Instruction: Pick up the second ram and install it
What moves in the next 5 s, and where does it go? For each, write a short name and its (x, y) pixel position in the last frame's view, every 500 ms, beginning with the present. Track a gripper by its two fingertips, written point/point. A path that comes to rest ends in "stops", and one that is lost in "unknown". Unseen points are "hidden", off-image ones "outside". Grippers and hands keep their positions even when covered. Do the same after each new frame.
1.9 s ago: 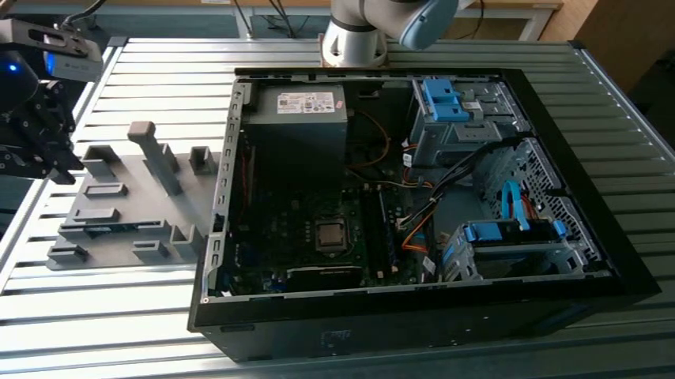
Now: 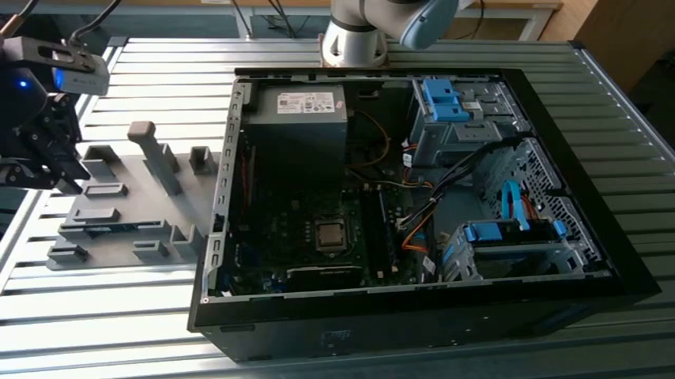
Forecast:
gripper: (88, 189)/(82, 201) (89, 191)/(82, 203) (90, 193)/(83, 206) (91, 195)/(84, 208) (91, 196)/(85, 209) (91, 196)/(85, 209) (93, 198)/(87, 211) (94, 201)/(88, 214) (95, 203)/(89, 215) (96, 206)/(90, 219) (98, 209)/(92, 221)

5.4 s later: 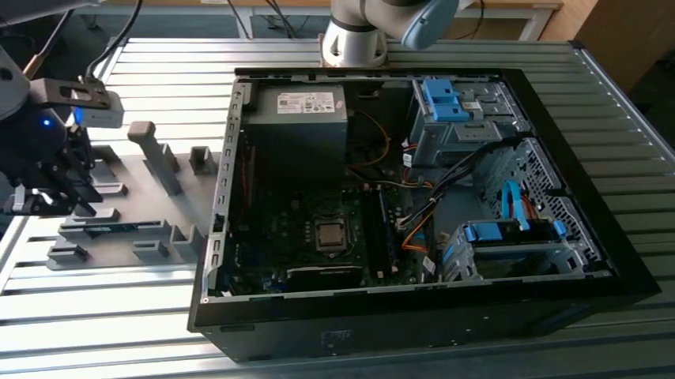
gripper: (99, 210)/(94, 223) (101, 213)/(96, 225) (103, 215)/(98, 228) (105, 217)/(99, 230) (106, 219)/(100, 231) (107, 221)/(102, 233) (108, 223)/(103, 235) (110, 224)/(105, 237) (111, 226)/(106, 238) stops

